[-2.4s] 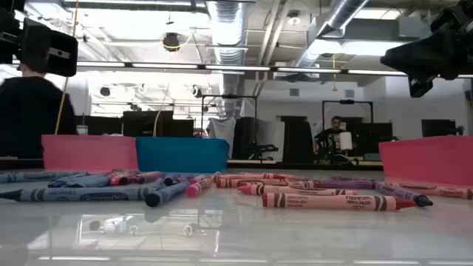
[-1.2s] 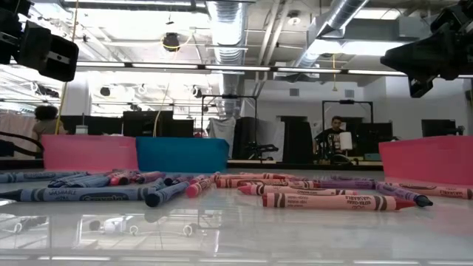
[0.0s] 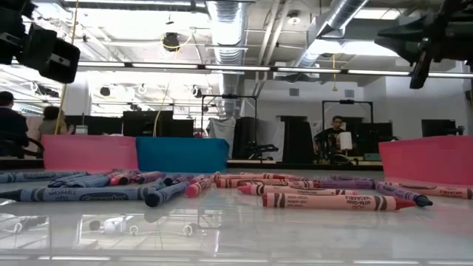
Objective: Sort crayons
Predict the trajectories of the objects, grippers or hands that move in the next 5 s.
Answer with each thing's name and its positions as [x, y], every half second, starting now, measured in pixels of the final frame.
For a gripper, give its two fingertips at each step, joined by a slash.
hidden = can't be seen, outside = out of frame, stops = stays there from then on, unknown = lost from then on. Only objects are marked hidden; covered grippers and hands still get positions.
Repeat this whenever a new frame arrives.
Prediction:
blue crayon: [118, 174] [118, 174] [118, 174] [118, 174] [118, 174] [118, 174] [118, 174] [122, 149] [132, 86] [143, 23] [140, 19]
robot's left gripper: [50, 38]/[18, 23] [70, 32]/[45, 15] [98, 34]/[85, 20] [111, 52]/[102, 43] [125, 93]/[113, 91] [127, 138]/[113, 137] [124, 176]/[110, 178] [113, 180]/[112, 180] [129, 137]/[129, 137] [151, 22]/[151, 22] [137, 1]/[137, 1]
robot's right gripper: [369, 40]/[368, 46] outside/[361, 3] [301, 52]/[304, 56] [288, 93]/[291, 93] [283, 75]/[285, 75] [287, 73]/[288, 73] [287, 73]/[288, 73] [284, 71]/[286, 71] [274, 64]/[276, 65] outside outside

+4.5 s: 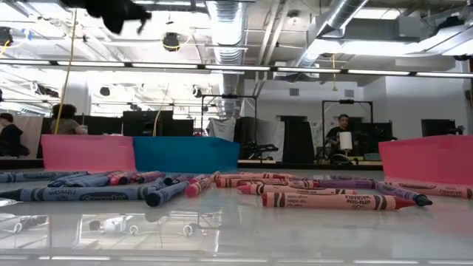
blue crayon: [143, 23] [140, 19] [137, 14] [136, 12] [145, 14] [146, 16] [152, 21] [142, 68] [130, 110] [128, 129] hidden
robot's left gripper: [151, 22]/[151, 22] [137, 1]/[137, 1] [142, 12]/[142, 12] [143, 10]/[143, 9] [151, 11]/[151, 11] [151, 13]/[151, 12] [142, 34]/[143, 33] [124, 34]/[128, 32] stops
robot's right gripper: outside outside outside outside outside outside [158, 7]/[158, 8] [156, 69]/[156, 69] [131, 99]/[131, 99] [132, 118]/[134, 119] [131, 115]/[137, 116]

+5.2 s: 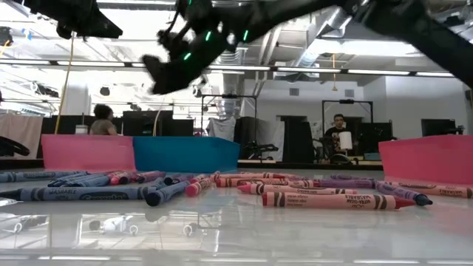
blue plastic bin: [186, 155] [186, 155] [184, 155] [180, 155] [177, 154] stops
robot's left gripper: [120, 36]/[124, 35] [120, 38]/[123, 37] [120, 39]/[123, 37] [119, 43]/[122, 42] [121, 26]/[114, 17] [133, 44]/[123, 34] [121, 37]/[111, 25] [123, 81]/[118, 74] [134, 74]/[132, 67] outside outside
robot's right gripper: [160, 94]/[165, 93] [249, 130]/[252, 127] [238, 145]/[241, 142] [235, 135]/[238, 132] [242, 45]/[245, 44] outside [331, 48]/[333, 48] [324, 83]/[327, 83] [280, 72]/[282, 72] [236, 32]/[238, 32] [241, 43]/[242, 43]

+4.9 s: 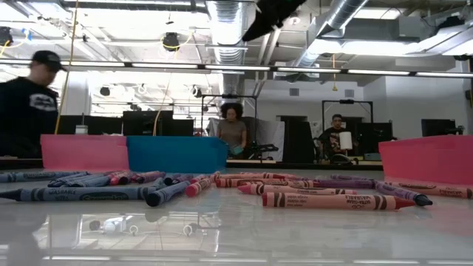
robot's left gripper: outside outside outside outside [104, 98]/[101, 93] [134, 91]/[134, 84] [158, 20]/[161, 12] [171, 28]/[173, 21] [177, 39]/[179, 32] [177, 35]/[178, 26] [158, 8]/outside
robot's right gripper: [243, 40]/[244, 40] [237, 83]/[238, 83] [217, 30]/[218, 32] outside [253, 8]/[254, 10] [293, 78]/[295, 78] [275, 25]/[278, 29] [271, 24]/[272, 27] [270, 52]/[271, 55] [324, 73]/[328, 76] [322, 88]/[334, 94]

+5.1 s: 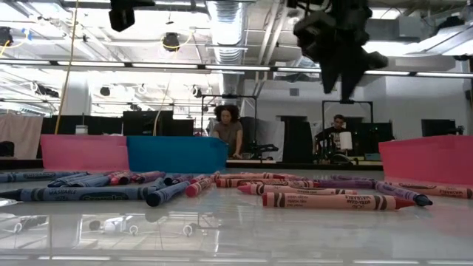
purple crayon: [353, 179] [353, 179] [353, 179] [353, 179] [352, 179] [325, 163] [265, 123] [216, 99] [194, 111] [188, 137] hidden
robot's left gripper: [156, 4]/outside [152, 3]/outside [151, 5]/outside [150, 6]/outside [147, 9]/outside [144, 11]/outside [141, 11]/outside [140, 13]/[141, 2] stops
robot's right gripper: [330, 96]/[345, 102] [336, 127]/[356, 134] [339, 154]/[357, 157] [356, 192]/[372, 191] [366, 195]/[368, 195] [336, 174]/[337, 174] [259, 117]/[260, 117] [213, 96]/[214, 96] [187, 119]/[188, 119] [192, 141]/[192, 141] [193, 154]/[193, 154]

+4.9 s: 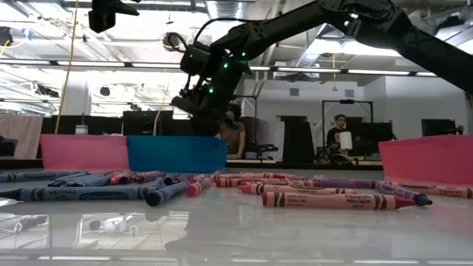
robot's left gripper: [140, 15]/[141, 4] [140, 15]/[141, 4] [139, 14]/[141, 4] [139, 14]/[141, 4] [139, 14]/[141, 4] [140, 14]/[141, 3] [137, 15]/[138, 5] [115, 30]/[115, 20] [114, 29]/[114, 20] [115, 30]/[115, 20] [124, 30]/[125, 20]
robot's right gripper: [192, 152]/[192, 152] [194, 154]/[194, 154] [195, 154]/[195, 154] [195, 155]/[196, 155] [195, 154]/[198, 154] [226, 62]/[228, 64] [270, 32]/[272, 35] [319, 23]/[319, 28] [335, 97]/[334, 101] [353, 131]/[351, 133] [362, 153]/[358, 154]

